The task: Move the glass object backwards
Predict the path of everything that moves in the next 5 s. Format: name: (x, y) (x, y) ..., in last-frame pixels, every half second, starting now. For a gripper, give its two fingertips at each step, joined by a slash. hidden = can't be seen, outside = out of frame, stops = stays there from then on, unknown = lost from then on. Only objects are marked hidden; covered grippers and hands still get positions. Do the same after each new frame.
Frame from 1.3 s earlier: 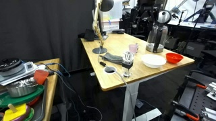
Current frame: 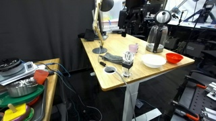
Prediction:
clear glass grinder with black band: (127, 64) (127, 64) (127, 64) (127, 64) (127, 64) (127, 63) (123, 53) (123, 44) (124, 41) (121, 43) (120, 45)
gripper: (135, 32)/(124, 36) (135, 35)/(124, 39) (133, 45)/(124, 51) (134, 51)/(126, 58) (133, 57)/(127, 62) (132, 57)/(127, 61) (128, 47)/(122, 49) (128, 38)/(122, 39) (128, 38)/(122, 39) (124, 40)/(118, 40) (123, 43)/(116, 43)

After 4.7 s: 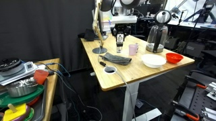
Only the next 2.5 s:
gripper: (123, 41)/(117, 41) (123, 43)/(117, 43) (124, 44)/(117, 43) (124, 43)/(118, 43) (126, 42)/(115, 42) (123, 38)/(111, 37)

